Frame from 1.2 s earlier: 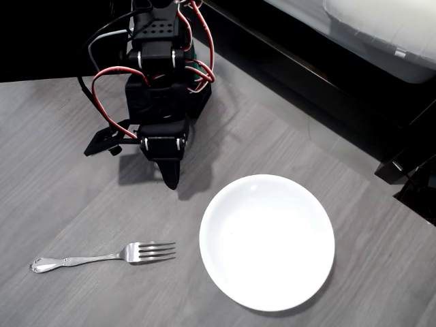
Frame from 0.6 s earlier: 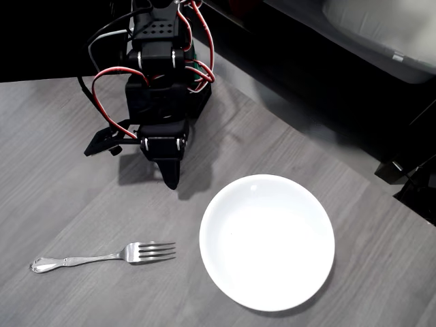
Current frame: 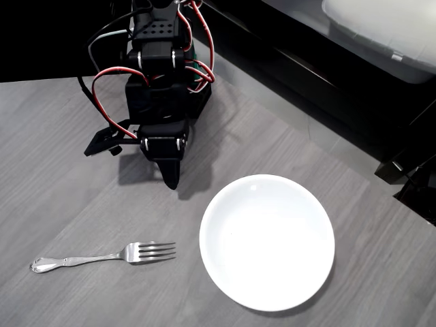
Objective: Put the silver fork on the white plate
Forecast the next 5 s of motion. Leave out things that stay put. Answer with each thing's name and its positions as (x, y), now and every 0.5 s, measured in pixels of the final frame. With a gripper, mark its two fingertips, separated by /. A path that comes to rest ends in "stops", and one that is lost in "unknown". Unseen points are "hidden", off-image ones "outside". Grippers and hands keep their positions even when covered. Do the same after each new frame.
silver fork: (103, 257) (103, 257) (103, 257) (103, 257) (103, 257) (103, 257) (102, 255) (102, 252) (102, 248) (122, 243) (210, 236)
gripper: (173, 187)/(173, 187) (175, 186)/(175, 186) (168, 187)/(168, 187) (123, 222)/(121, 228) (128, 230)/(125, 257) (130, 236)/(129, 263) (133, 240)/(132, 262) (133, 244)/(133, 254) (128, 244)/(128, 254) (154, 228)/(155, 238) (240, 216)/(245, 225)

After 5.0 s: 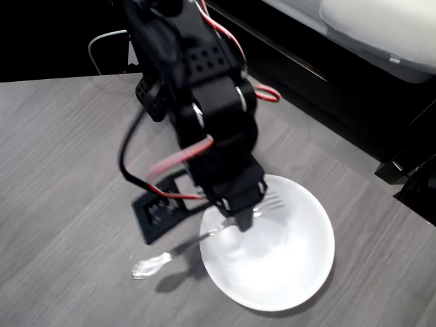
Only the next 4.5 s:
silver fork: (209, 235) (208, 242) (179, 239) (181, 235) (181, 235) (182, 235) (185, 234) (212, 227) (228, 231) (230, 232)
gripper: (237, 216)/(242, 225) (251, 226)/(256, 235) (254, 226)/(264, 242) (260, 234)/(272, 253) (276, 222)/(278, 225) (221, 215)/(221, 215) (224, 230)/(224, 230) (243, 237)/(243, 237) (226, 226)/(226, 226) (194, 188)/(194, 188)

